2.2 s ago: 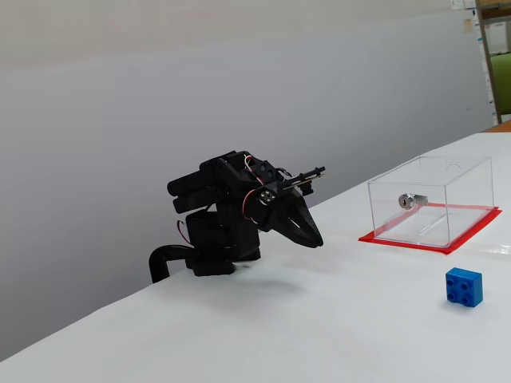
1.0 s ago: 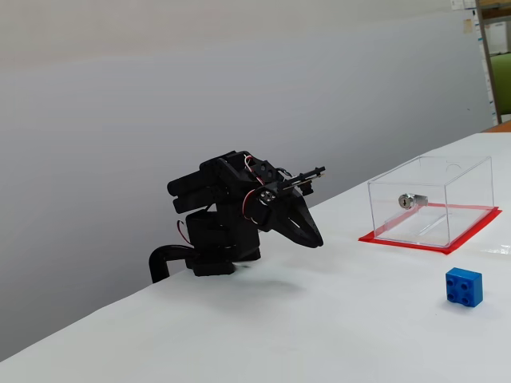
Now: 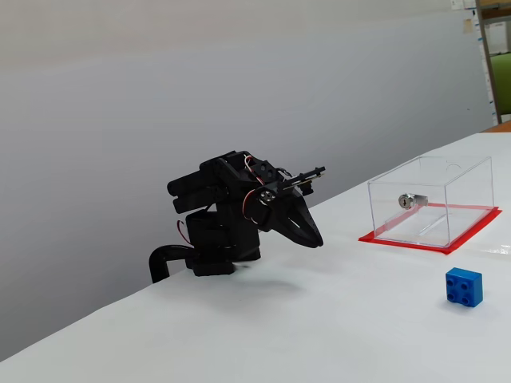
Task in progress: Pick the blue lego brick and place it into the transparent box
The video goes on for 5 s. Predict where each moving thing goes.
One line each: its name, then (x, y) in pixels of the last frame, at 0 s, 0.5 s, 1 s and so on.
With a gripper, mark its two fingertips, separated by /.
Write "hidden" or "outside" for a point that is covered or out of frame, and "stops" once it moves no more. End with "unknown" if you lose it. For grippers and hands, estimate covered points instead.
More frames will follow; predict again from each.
black robot gripper: (316, 247)/(322, 244) (316, 247)/(322, 244) (316, 247)/(322, 244) (316, 247)/(322, 244) (317, 247)/(322, 244) (317, 247)/(322, 244) (325, 241)/(330, 239) (330, 238)/(335, 236) (327, 237)/(332, 235) (324, 224)/(329, 222) (320, 211)/(326, 209)

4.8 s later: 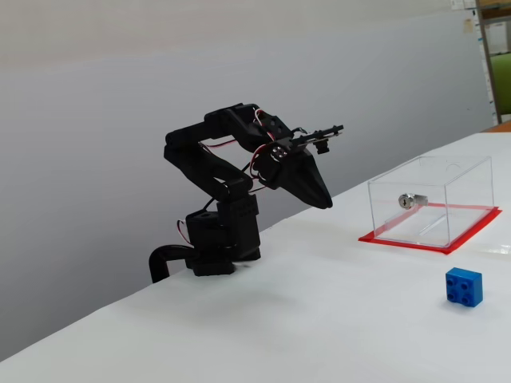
black robot gripper: (326, 207)/(331, 206) (322, 216)/(328, 214) (358, 218)/(363, 216) (388, 209)/(392, 207) (414, 206)/(418, 203) (412, 226)/(426, 216) (402, 256)/(428, 238) (427, 264)/(449, 245) (443, 273)/(462, 254) (448, 283)/(467, 264) (453, 287)/(470, 268)

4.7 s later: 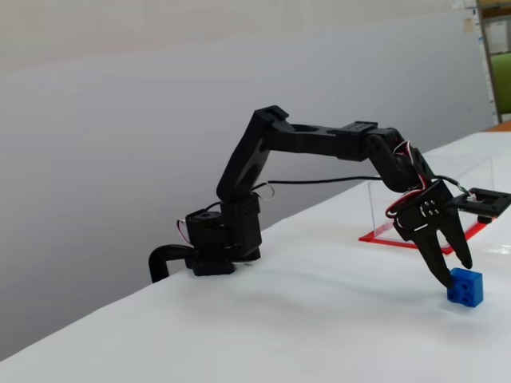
blue lego brick: (465, 287) (466, 285) (468, 282) (460, 247) (450, 204) (438, 166) (424, 136) (414, 114) (420, 122) (425, 132) (425, 135)
black robot gripper: (450, 286)/(469, 267) (455, 288)/(470, 269) (460, 289)/(471, 271) (453, 254)/(463, 237) (442, 210)/(452, 195) (431, 172)/(440, 158) (420, 141)/(426, 129) (412, 118)/(416, 108) (420, 125)/(422, 119) (426, 135)/(426, 132) (426, 138)/(426, 135)

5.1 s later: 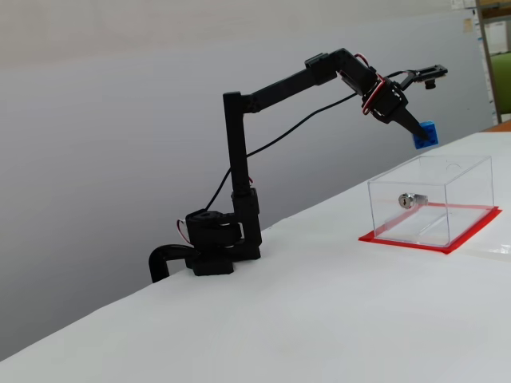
blue lego brick: (425, 135) (400, 221) stops
black robot gripper: (426, 138)/(426, 135) (430, 143)/(427, 137) (419, 137)/(418, 132) (408, 131)/(409, 127) (398, 124)/(399, 122) (358, 147)/(362, 144) (323, 171)/(329, 168) (314, 202)/(320, 199) (315, 229)/(322, 226) (315, 240)/(321, 238) (312, 245)/(319, 242)

